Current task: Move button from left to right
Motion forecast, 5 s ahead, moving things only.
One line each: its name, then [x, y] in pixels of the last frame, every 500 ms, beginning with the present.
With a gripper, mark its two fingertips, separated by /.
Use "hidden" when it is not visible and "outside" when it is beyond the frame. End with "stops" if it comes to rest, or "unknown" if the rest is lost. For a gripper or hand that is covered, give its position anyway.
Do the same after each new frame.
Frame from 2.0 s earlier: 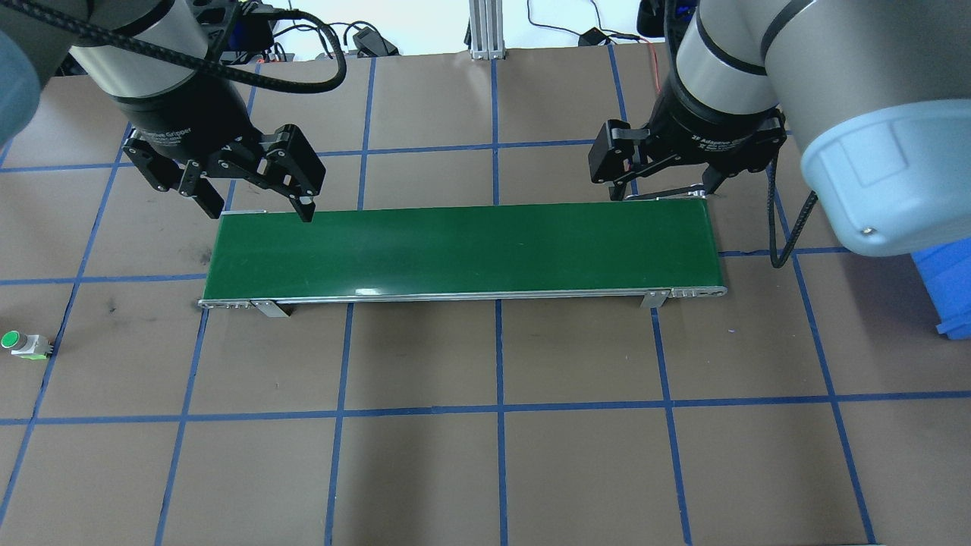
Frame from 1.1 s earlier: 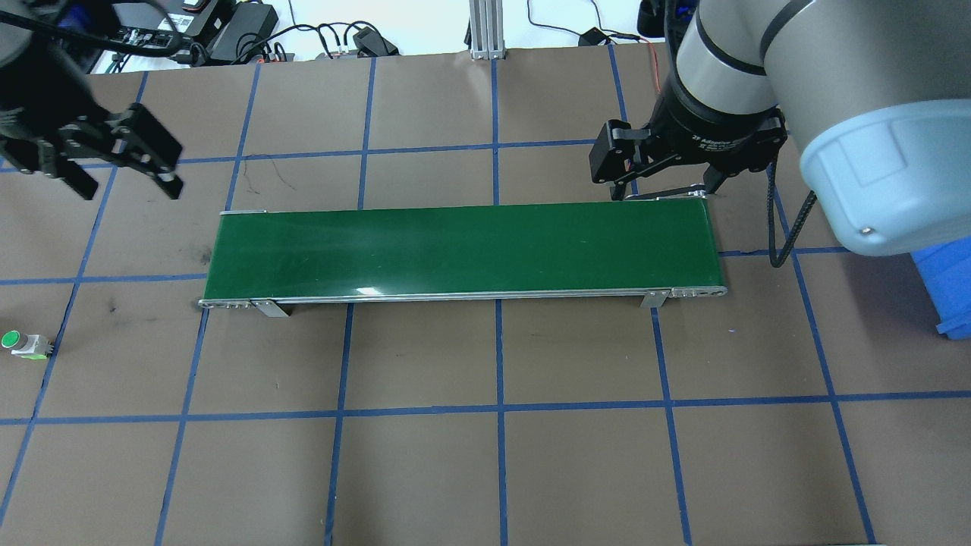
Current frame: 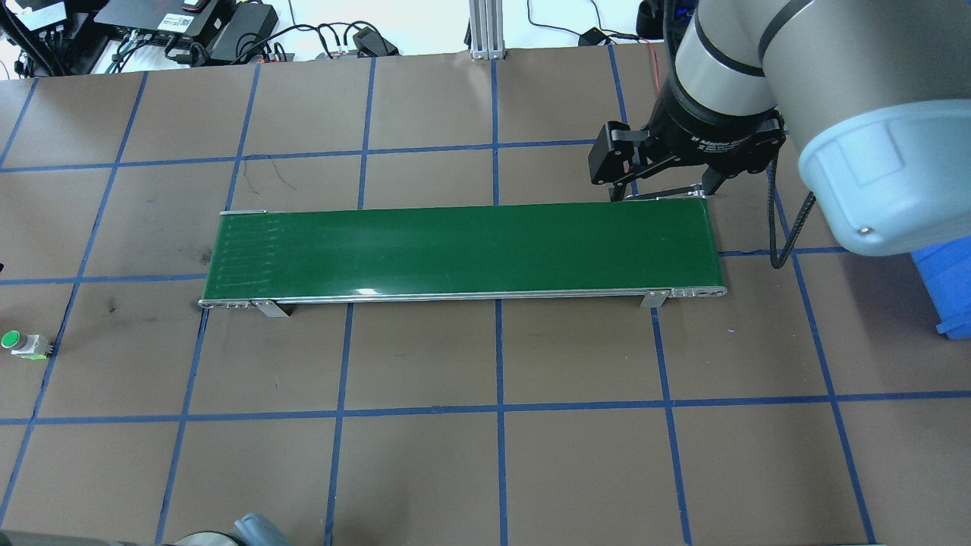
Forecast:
green push button: [26, 344] [26, 344] [26, 344] [26, 344] [26, 344] [26, 344] [17, 342] [15, 298] [106, 229] [179, 222] [201, 236]
robot's left gripper: outside outside outside outside/[9, 325] outside/[22, 338] outside/[27, 351] [16, 353]/[16, 353] [6, 298]/[6, 298] [116, 233]/[116, 233] [193, 229]/[193, 229] [211, 244]/[211, 244]

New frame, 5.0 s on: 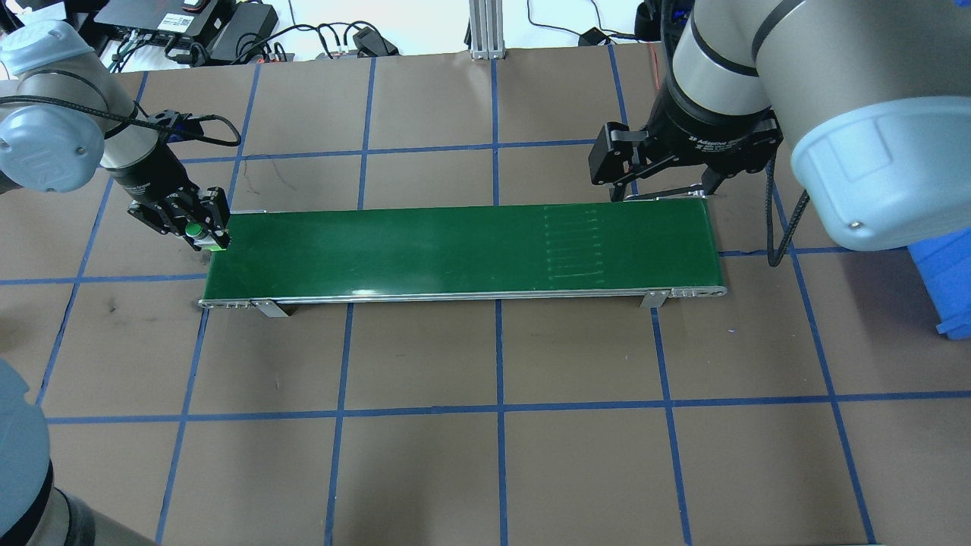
green push button: [202, 237] [220, 243] [246, 244] [283, 243] [316, 241] [351, 240] [386, 239] [422, 238] [456, 237] [492, 236] [528, 235]
robot's left gripper: [211, 244]/[211, 244] [200, 248]/[248, 245] [208, 249]/[261, 244] [227, 244]/[289, 233] [199, 238]/[268, 227] [186, 233]/[257, 223] [173, 234]/[247, 224] [170, 228]/[245, 219] [162, 226]/[239, 217] [150, 226]/[228, 219] [139, 207]/[219, 202]
robot's right gripper: [614, 193]/[704, 188] [615, 193]/[704, 188] [615, 193]/[704, 188] [610, 188]/[697, 181] [585, 184]/[660, 178] [573, 167]/[642, 162] [564, 179]/[630, 176] [521, 200]/[580, 208] [519, 190]/[574, 214] [581, 188]/[637, 212] [555, 201]/[611, 227]

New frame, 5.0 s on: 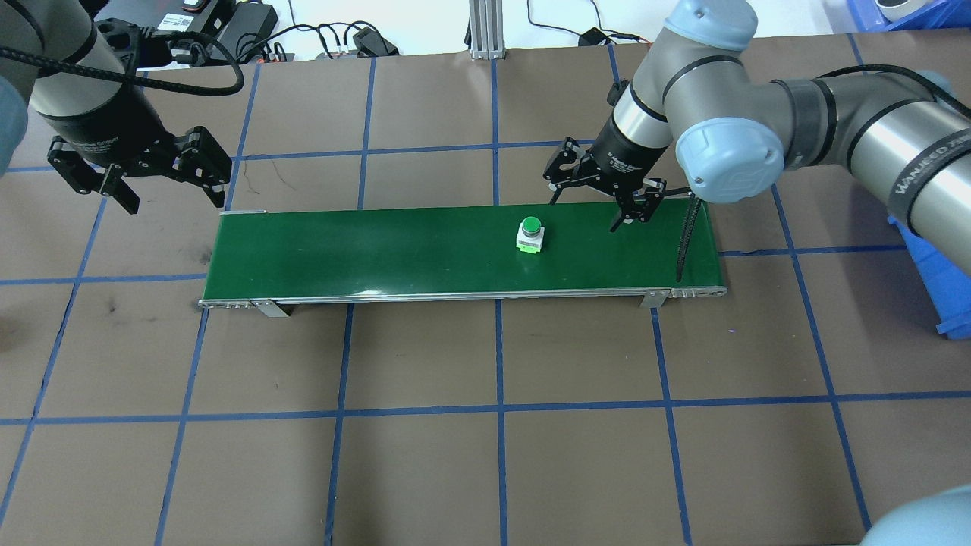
green push button: [529, 235] [565, 234] [597, 232] [633, 225] [737, 200] [851, 177] hidden hidden hidden hidden hidden
robot's left gripper: [139, 207]/[219, 202] [144, 204]/[224, 199] [145, 204]/[224, 199] [146, 207]/[226, 203] [161, 221]/[237, 216] [163, 231]/[239, 227] [161, 235]/[237, 231] [163, 230]/[239, 226] [164, 212]/[239, 208] [168, 211]/[242, 207] [165, 202]/[240, 198]
robot's right gripper: [553, 201]/[609, 227] [540, 209]/[595, 230] [571, 237]/[592, 241] [619, 243]/[628, 242] [716, 206]/[727, 205] [917, 193]/[927, 188] outside outside outside outside outside

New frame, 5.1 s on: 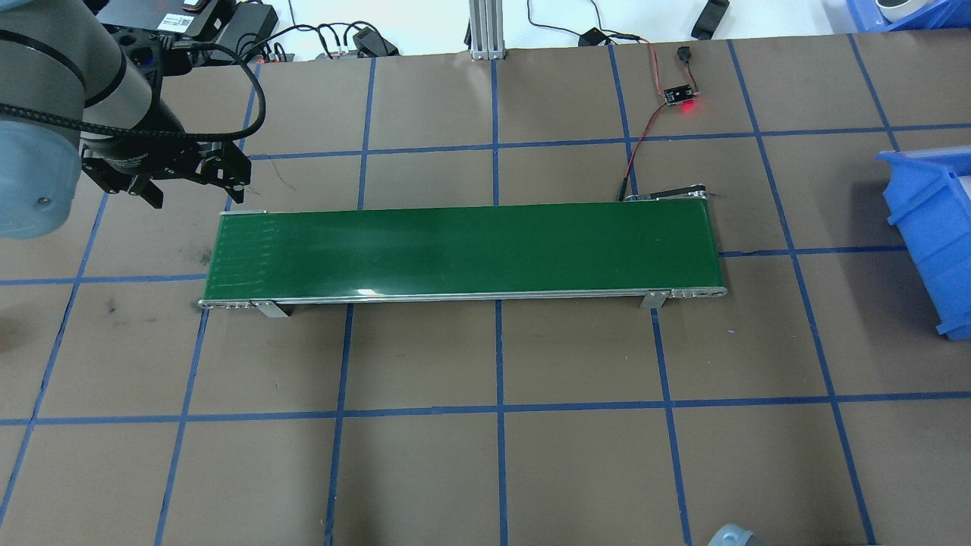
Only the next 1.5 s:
robot's right gripper: outside [798, 136]/[884, 99] [622, 186]/[713, 165] [605, 194]/[695, 172]

